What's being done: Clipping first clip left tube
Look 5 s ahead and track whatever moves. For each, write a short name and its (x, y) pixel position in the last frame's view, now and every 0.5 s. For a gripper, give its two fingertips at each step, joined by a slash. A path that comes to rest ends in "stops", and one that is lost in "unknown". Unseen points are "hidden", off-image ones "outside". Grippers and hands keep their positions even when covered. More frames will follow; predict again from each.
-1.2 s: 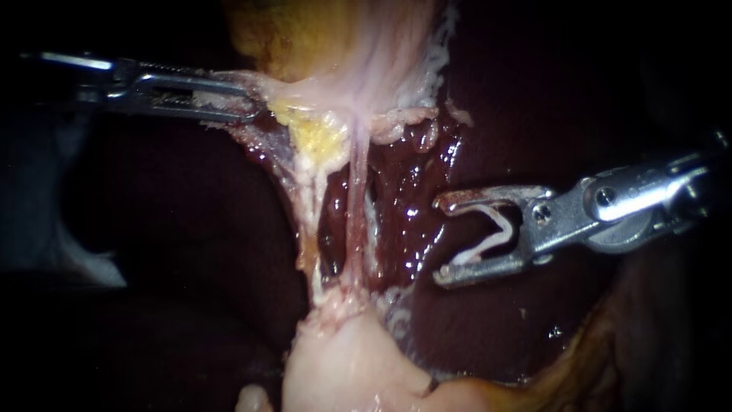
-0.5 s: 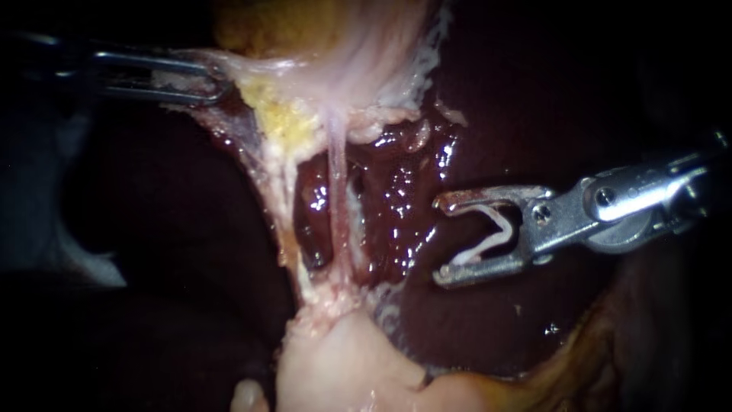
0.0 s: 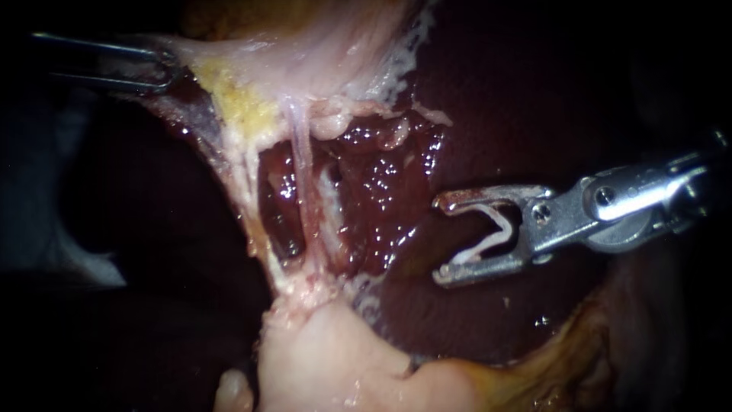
white surgical clip: (485, 235) (436, 256) (389, 266) (344, 268) (316, 263) (290, 268) (268, 284) (254, 293) (245, 309) (237, 317) (236, 315)
gallbladder with pink neck: (295, 50) (302, 51) (305, 52) (307, 54) (307, 55) (308, 55) (307, 56) (307, 58) stops
whitish duct tube: (253, 214) (259, 217) (262, 220) (263, 222) (262, 223) (261, 224) (258, 226) (253, 230) (247, 238) (242, 244) (241, 244)
left gripper: (178, 63)/(172, 86) (188, 62)/(182, 85) (195, 63)/(189, 86) (199, 64)/(192, 88) stops
right gripper: (435, 203)/(436, 277) (385, 226)/(383, 301) (341, 240)/(336, 312) (301, 246)/(294, 312) (276, 239)/(270, 303) (252, 244)/(245, 308) (231, 260)/(223, 325) (216, 270)/(210, 334) (206, 288)/(199, 352) (196, 301)/(190, 359) (196, 302)/(189, 348)

